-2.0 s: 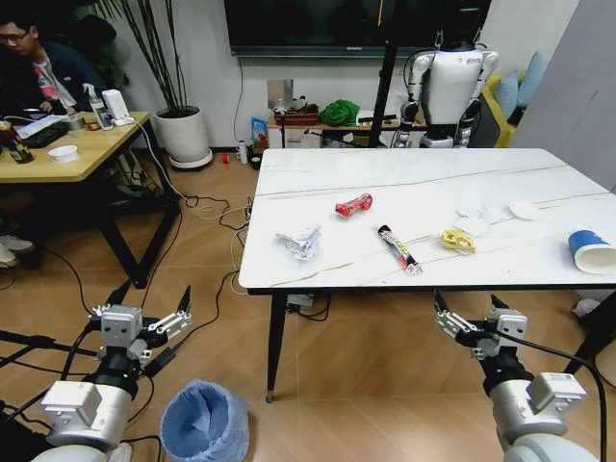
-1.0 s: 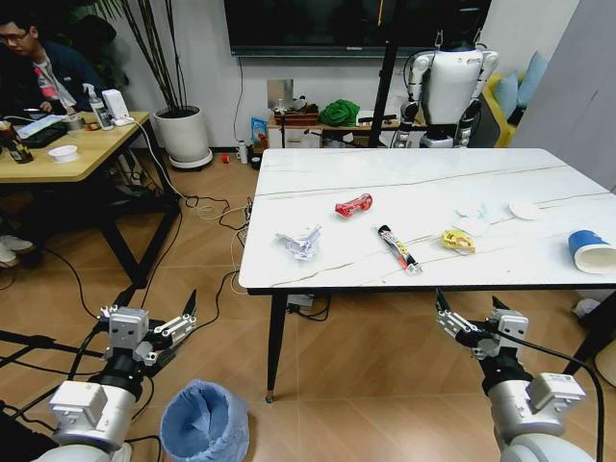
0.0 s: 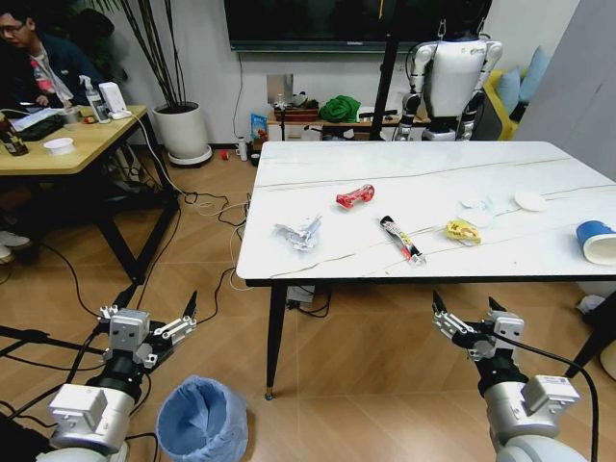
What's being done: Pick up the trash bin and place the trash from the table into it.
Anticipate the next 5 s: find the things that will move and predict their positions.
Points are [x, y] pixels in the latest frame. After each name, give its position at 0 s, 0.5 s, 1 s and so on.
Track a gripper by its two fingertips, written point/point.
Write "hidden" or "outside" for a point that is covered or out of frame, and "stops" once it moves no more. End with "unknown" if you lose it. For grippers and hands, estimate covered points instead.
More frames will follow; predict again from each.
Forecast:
trash bin with blue liner: [202, 422] [200, 420] [198, 418] [196, 416] [195, 414] [193, 412] [191, 410] [189, 408] [187, 407] stops
long black and red snack wrapper: [402, 241] [405, 234] [407, 226] [410, 218] [412, 211] [415, 204] [417, 196] [420, 187] [423, 179] [426, 169] [430, 160]
crumpled white paper: [299, 234] [299, 226] [299, 218] [299, 210] [299, 203] [299, 194] [298, 186] [298, 176] [298, 167] [298, 157] [298, 147]

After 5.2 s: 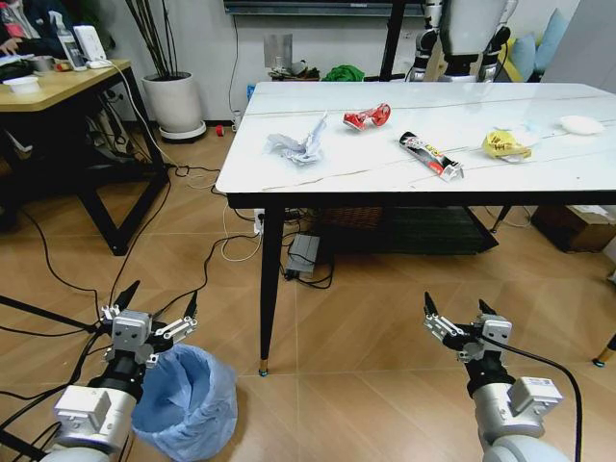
trash bin with blue liner: [184, 402] [183, 400] [181, 398] [177, 395] [174, 394] stops
long black and red snack wrapper: [431, 156] [435, 144] [439, 134] [441, 128] stops
crumpled white paper: [298, 142] [298, 130] [298, 118] [298, 113] stops
robot's left gripper: [142, 286]/[194, 295] [140, 286]/[193, 295] [142, 289]/[194, 299] [130, 295]/[182, 302] [102, 342]/[151, 344] [92, 369]/[139, 369] [86, 393]/[132, 389] [94, 395]/[138, 387] [101, 400]/[137, 393] [112, 404]/[125, 401] [118, 398]/[119, 398]
robot's right gripper: [475, 299]/[430, 295] [478, 299]/[431, 294] [475, 299]/[429, 294] [475, 301]/[430, 296] [481, 308]/[437, 299] [481, 316]/[441, 302] [480, 322]/[440, 308] [480, 321]/[441, 308] [477, 322]/[438, 309] stops

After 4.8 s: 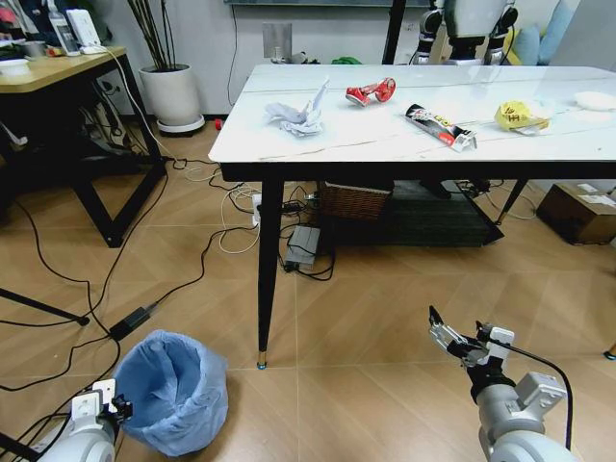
trash bin with blue liner: [170, 393] [169, 398] [196, 387] [223, 381] [256, 388] [289, 395] [280, 391] [276, 388] [274, 387] [271, 386] [268, 384]
long black and red snack wrapper: [442, 127] [442, 127] [442, 127] [442, 127] [442, 127] [442, 127] [440, 131] [436, 143] [432, 153] [428, 163] [425, 174]
crumpled white paper: [298, 112] [298, 112] [298, 112] [298, 112] [298, 112] [298, 112] [298, 116] [298, 128] [298, 140] [298, 152] [298, 162]
robot's left gripper: [120, 400]/[121, 400] [118, 394]/[118, 394] [129, 380]/[129, 380] [171, 368]/[171, 368] [226, 376]/[226, 376] [233, 380]/[233, 380] [223, 374]/[223, 374] [220, 372]/[220, 372] [217, 371]/[217, 371] stops
robot's right gripper: [473, 320]/[434, 308] [473, 320]/[434, 308] [476, 321]/[436, 308] [475, 322]/[435, 309] [481, 322]/[441, 309] [482, 323]/[442, 309] [482, 323]/[441, 309] [481, 323]/[440, 309] [480, 322]/[439, 308] [477, 311]/[434, 303] [478, 302]/[433, 297]

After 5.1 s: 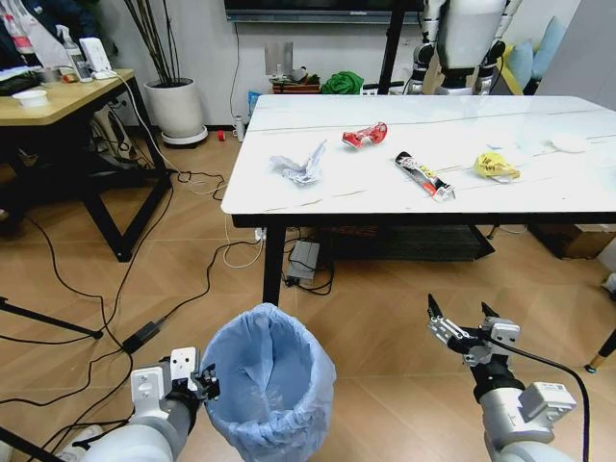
long black and red snack wrapper: [424, 176] [422, 186] [419, 193] [416, 201] [413, 210] [410, 218] [408, 225] [405, 231] [403, 239] [401, 245] [400, 247]
crumpled white paper: [298, 165] [299, 175] [299, 184] [299, 193] [299, 201] [299, 210] [299, 218] [299, 224] [299, 232] [299, 238] [299, 241]

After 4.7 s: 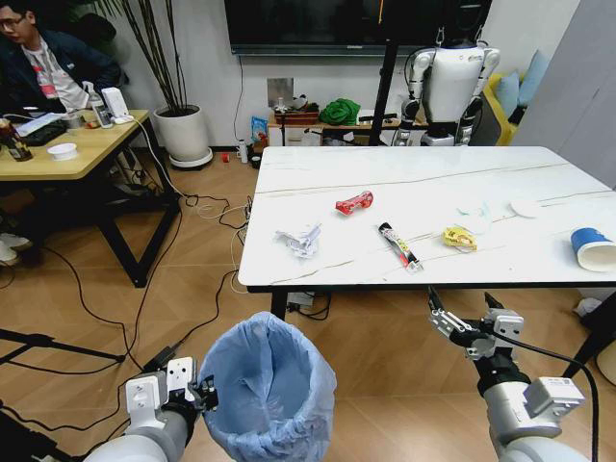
trash bin with blue liner: [268, 391] [268, 392] [273, 396] [277, 400] [276, 401] [277, 400] [277, 399] [279, 399] [281, 403] stops
long black and red snack wrapper: [400, 247] [400, 247] [400, 247] [400, 247] [400, 247] [400, 247] [398, 243] [380, 254] [327, 299] [284, 351] [281, 387]
robot's left gripper: [211, 378]/[211, 378] [211, 377]/[211, 377] [220, 380]/[220, 380] [220, 390]/[220, 390] [219, 388]/[220, 388] [221, 385]/[221, 385] [222, 384]/[222, 384] [221, 383]/[221, 383] [228, 388]/[228, 388] stops
robot's right gripper: [480, 292]/[434, 289] [472, 286]/[429, 281] [466, 251]/[426, 249] [433, 231]/[399, 230] [413, 246]/[382, 245] [408, 247]/[391, 246] [399, 245]/[398, 245] [390, 233]/[390, 233] [326, 296]/[326, 296] [288, 363]/[288, 363] [293, 373]/[283, 381]

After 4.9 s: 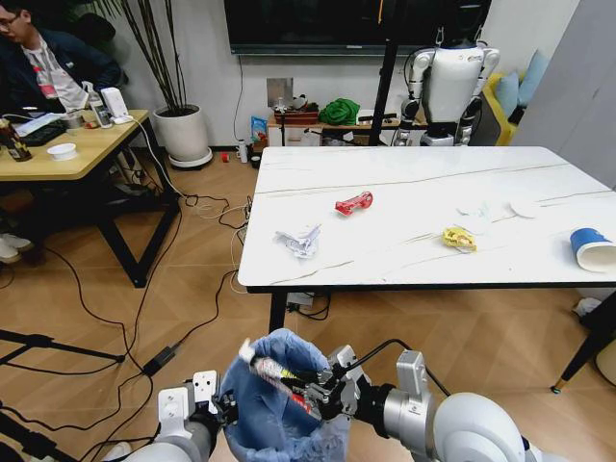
trash bin with blue liner: [284, 404] [287, 406] [290, 409] [287, 407] [283, 403] [279, 400] [276, 398] [270, 395] [272, 395] [279, 396] [280, 397]
long black and red snack wrapper: [280, 381] [285, 411] [288, 424] [286, 421] [282, 415] [278, 412] [275, 408] [269, 402] [271, 400] [278, 405] [279, 408]
crumpled white paper: [299, 241] [299, 241] [299, 241] [299, 241] [300, 237] [301, 231] [303, 226] [292, 260] [276, 329] [278, 366] [276, 378]
robot's left gripper: [231, 393]/[231, 393] [232, 393]/[232, 393] [236, 399]/[236, 398] [233, 394]/[233, 394] [226, 386]/[226, 386] [224, 383]/[224, 383] [223, 383]/[223, 383] [217, 378]/[217, 378] [215, 377]/[215, 377] [226, 378]/[226, 378] [226, 378]/[226, 378]
robot's right gripper: [292, 374]/[286, 379] [311, 322]/[287, 338] [359, 240]/[326, 244] [323, 235]/[291, 230] [311, 237]/[286, 233] [302, 236]/[295, 235] [306, 220]/[306, 220] [308, 226]/[308, 226] [290, 314]/[290, 314] [293, 352]/[287, 355] [310, 327]/[285, 338]

